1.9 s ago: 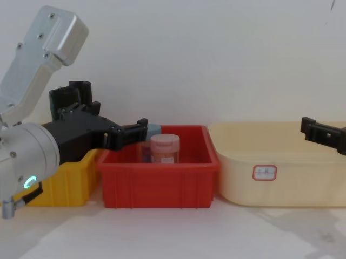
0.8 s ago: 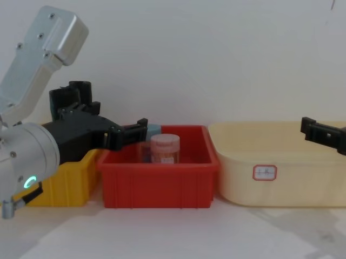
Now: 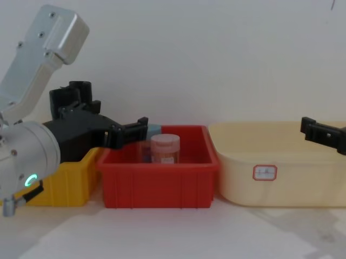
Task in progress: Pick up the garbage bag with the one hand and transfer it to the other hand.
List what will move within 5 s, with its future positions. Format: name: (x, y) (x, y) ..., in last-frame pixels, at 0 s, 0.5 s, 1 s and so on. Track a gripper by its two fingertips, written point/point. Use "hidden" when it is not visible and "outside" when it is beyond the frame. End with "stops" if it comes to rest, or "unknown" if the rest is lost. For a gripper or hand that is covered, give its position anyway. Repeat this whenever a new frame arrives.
left gripper: (145, 129)/(98, 107) (137, 118)/(89, 98) (78, 115)/(47, 99) (19, 111)/(6, 99) (6, 106)/(0, 96) (24, 111)/(1, 102) (44, 121)/(8, 118) (63, 131)/(23, 122) (79, 135)/(35, 126) (82, 136)/(36, 127) (83, 135)/(38, 127)
right gripper: (304, 127)/(345, 120) (292, 115)/(339, 106) (260, 94)/(288, 89) (227, 73)/(236, 72) (203, 75)/(210, 74) (185, 83)/(192, 81) (175, 91)/(181, 89) (170, 97)/(176, 95) (168, 103)/(173, 100) (168, 106)/(174, 103) (169, 109)/(175, 107)

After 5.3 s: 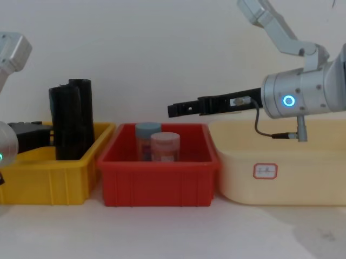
pink-lidded toothpick jar: (165, 161) (165, 161) (165, 161) (165, 161) (165, 161) (165, 161) (166, 160) (167, 158) (172, 118) (207, 94) (250, 78)
left gripper: (84, 135)/(40, 127) (89, 134)/(45, 127) (92, 135)/(49, 126) (92, 135)/(56, 126) (88, 135)/(65, 127) (84, 134)/(69, 128) stops
right gripper: (170, 112)/(176, 109) (163, 121)/(168, 119) (159, 127)/(164, 124) (154, 133)/(159, 130) (149, 141)/(154, 137) (146, 149)/(151, 145) (148, 149)/(152, 145) (150, 147)/(154, 142) (155, 106)/(159, 104) (192, 80)/(196, 79) (236, 63)/(241, 62)

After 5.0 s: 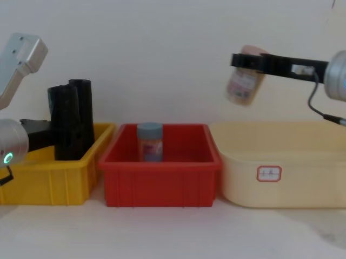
black garbage bag roll: (67, 138) (67, 138) (67, 138) (67, 135) (75, 118) (94, 82) (121, 65) (155, 65) (184, 65) (203, 63) (206, 68)
pink-lidded toothpick jar: (247, 76) (298, 112) (322, 137) (321, 154) stops
left gripper: (84, 134)/(69, 128) (84, 134)/(69, 128) (84, 134)/(69, 128) (84, 131)/(69, 125) (90, 114)/(76, 109) (109, 80)/(95, 75) (136, 63)/(123, 60) (169, 63)/(159, 59) (198, 62)/(189, 59) (218, 61)/(209, 58) (222, 67)/(213, 63)
right gripper: (233, 60)/(238, 59) (284, 98)/(290, 97) (310, 114)/(323, 113) (318, 119)/(343, 119) (321, 117)/(345, 117) (323, 106)/(345, 106) (319, 89)/(344, 90) (311, 67)/(341, 69) (298, 52)/(331, 53) (275, 51)/(307, 47) (270, 33)/(296, 30)

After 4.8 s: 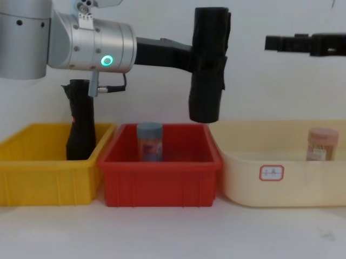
black garbage bag roll: (208, 65) (202, 74) (212, 73) (215, 76) (219, 77) (224, 73) (228, 70) (231, 69) stops
left gripper: (224, 64)/(215, 59) (217, 74)/(209, 69) (228, 71)/(219, 67) (231, 74)/(223, 69) (235, 74)/(227, 70) (240, 71)/(232, 66) (245, 68)/(237, 63) (248, 67)/(240, 62) stops
right gripper: (267, 43)/(296, 39) (275, 13)/(294, 12) (253, 19)/(271, 18) (242, 26)/(259, 26) (229, 30)/(246, 31) (218, 32)/(235, 33) (212, 32)/(227, 33) (208, 33)/(220, 34) (207, 36)/(217, 36) (207, 36)/(214, 36) (208, 36)/(213, 36)

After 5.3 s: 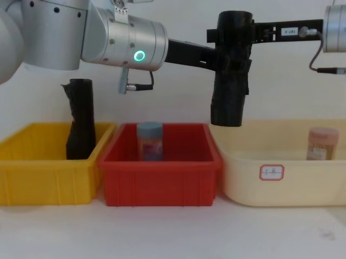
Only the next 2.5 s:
black garbage bag roll: (231, 69) (231, 69) (234, 69) (239, 68) (256, 74) (286, 119)
left gripper: (249, 66)/(241, 62) (249, 66)/(241, 62) (254, 67)/(237, 61) (258, 68)/(233, 60) stops
right gripper: (208, 36)/(212, 36) (208, 36)/(212, 36) (210, 35)/(214, 36) (214, 35)/(218, 35) (228, 35)/(235, 34) (246, 38)/(265, 34)

